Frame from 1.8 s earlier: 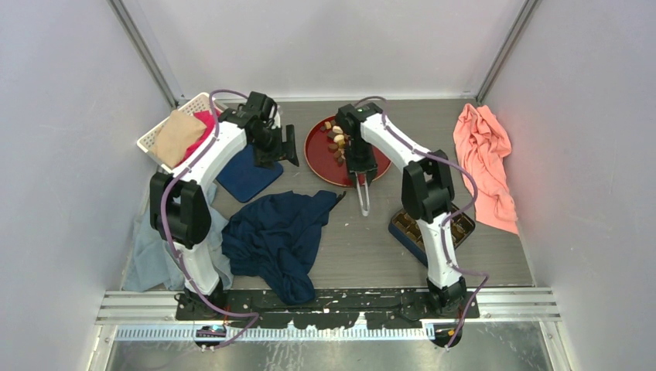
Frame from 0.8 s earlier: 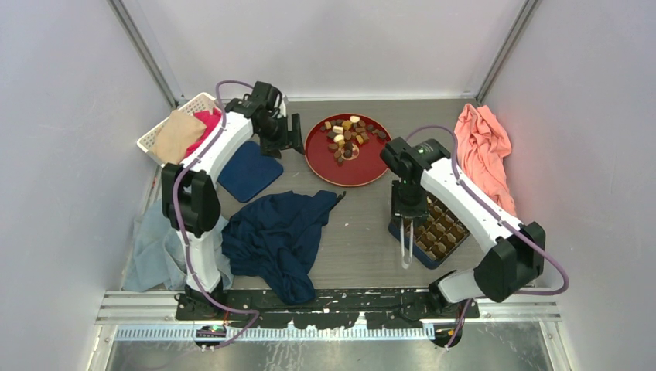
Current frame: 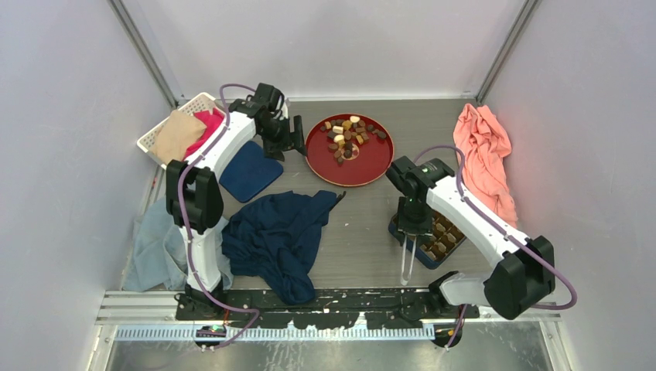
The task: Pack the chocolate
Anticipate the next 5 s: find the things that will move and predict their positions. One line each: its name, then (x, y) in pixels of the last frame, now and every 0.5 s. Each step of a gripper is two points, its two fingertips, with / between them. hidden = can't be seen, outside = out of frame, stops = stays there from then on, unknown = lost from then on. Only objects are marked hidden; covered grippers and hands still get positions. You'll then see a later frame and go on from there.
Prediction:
metal tongs: (409, 246) (408, 246) (408, 246) (409, 242) (408, 230) (384, 200) (361, 181) (349, 180) stops
robot's left gripper: (285, 159)/(306, 154) (286, 158)/(307, 153) (287, 156)/(308, 151) (288, 157)/(309, 151) (289, 156)/(309, 151) (288, 156)/(309, 151) (268, 162)/(289, 155) (264, 159)/(285, 152) stops
robot's right gripper: (403, 244)/(416, 246) (402, 246)/(414, 248) (403, 246)/(415, 247) (402, 244)/(419, 245) (405, 232)/(413, 232) (385, 205)/(393, 205) (352, 183)/(361, 183) (340, 185)/(352, 185) stops

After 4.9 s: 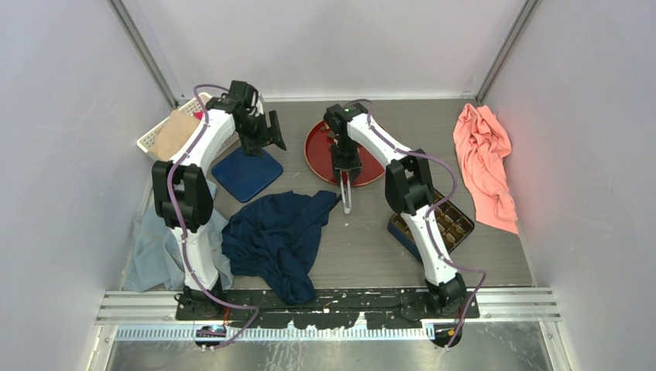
metal tongs: (344, 179) (348, 180) (351, 181) (354, 181) (352, 183) (350, 185) (350, 185) (352, 183) (354, 182) (360, 184) (376, 197)
robot's right gripper: (340, 185)/(350, 184) (341, 186)/(350, 185) (347, 184)/(356, 183) (348, 185)/(358, 184) (343, 190)/(356, 188) (343, 192)/(355, 191) (345, 192)/(354, 191) (349, 191)/(358, 189) (350, 185)/(359, 184) (353, 186)/(363, 185) (371, 199)/(382, 198)

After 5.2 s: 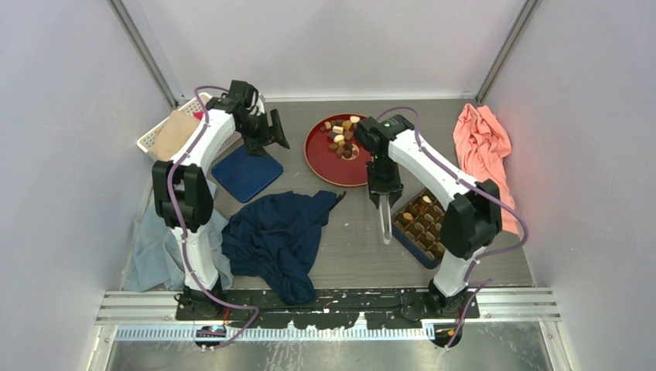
metal tongs: (384, 205) (396, 227) (403, 243) (403, 248) (403, 248) (404, 247) (392, 238) (377, 229) (362, 239) stops
robot's left gripper: (268, 156)/(288, 147) (269, 153)/(289, 144) (276, 153)/(296, 144) (280, 152)/(299, 143) (280, 152)/(300, 143) (280, 152)/(299, 143) (281, 152)/(300, 144) (273, 158)/(293, 150) (267, 158)/(287, 150) stops
robot's right gripper: (379, 207)/(390, 206) (395, 230)/(407, 230) (399, 246)/(410, 246) (398, 250)/(409, 250) (397, 250)/(408, 250) (398, 249)/(410, 249) (396, 233)/(404, 233) (372, 230)/(380, 229) (353, 242)/(371, 240) (370, 206)/(394, 208) (389, 201)/(409, 212)

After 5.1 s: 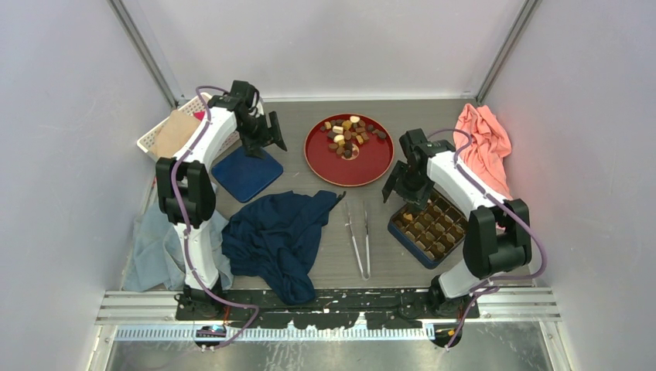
metal tongs: (359, 240) (359, 240) (359, 240) (359, 240) (359, 240) (359, 240) (359, 240) (356, 240) (355, 240) (355, 240) (354, 215)
blue chocolate box with compartments: (430, 228) (430, 228) (426, 220) (423, 200) stops
round caramel chocolate: (408, 216) hidden hidden (412, 183) hidden (412, 180) (412, 180) (412, 180) (412, 180) (412, 180) hidden
robot's right gripper: (387, 201)/(407, 212) (383, 209)/(403, 220) (378, 202)/(398, 212) (383, 171)/(401, 182) (365, 177)/(387, 183) (355, 232)/(385, 230) (345, 245)/(374, 242) (343, 242)/(365, 241) (345, 241)/(363, 240) (345, 242)/(363, 241) (358, 244)/(364, 243)

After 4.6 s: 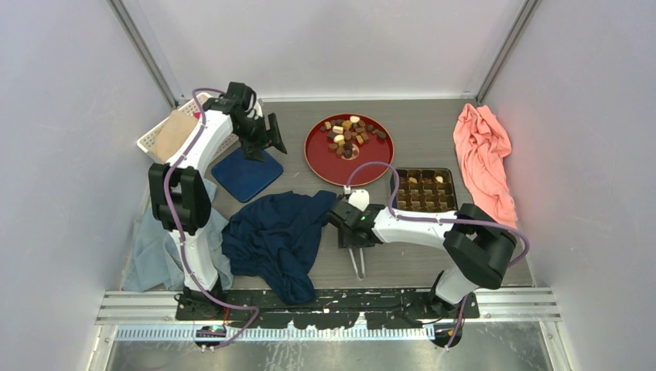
metal tongs: (355, 241) (354, 205) (354, 176) (354, 175) (354, 173) (354, 171) (354, 170) (353, 169) (355, 166) (358, 166) (360, 170)
robot's right gripper: (347, 242)/(362, 242) (355, 231)/(362, 230) (349, 177)/(355, 176) (351, 174)/(364, 174) (348, 178)/(361, 178) (348, 176)/(360, 175) (347, 176)/(360, 176) (347, 175)/(358, 175) (349, 174)/(359, 174) (353, 170)/(364, 169) (355, 180)/(367, 179)

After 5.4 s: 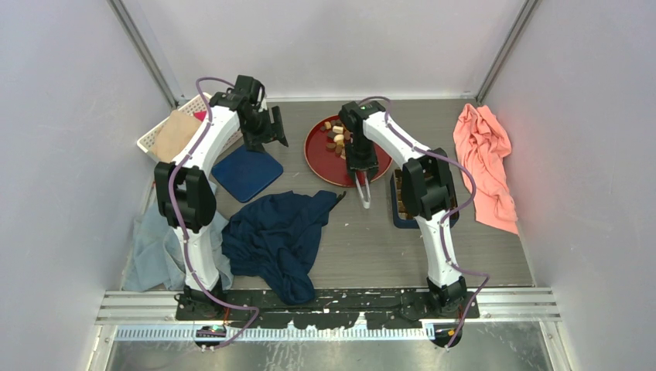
metal tongs: (361, 175) (360, 172) (358, 166) (364, 167) (371, 167) (380, 172) (400, 198) (401, 206) (400, 211) stops
robot's right gripper: (355, 183)/(368, 182) (354, 183)/(367, 182) (352, 175)/(364, 174) (357, 176)/(366, 175) (361, 167)/(370, 166) (377, 175)/(387, 174) (400, 200)/(411, 200) (395, 207)/(406, 208) (396, 212)/(406, 213) stops

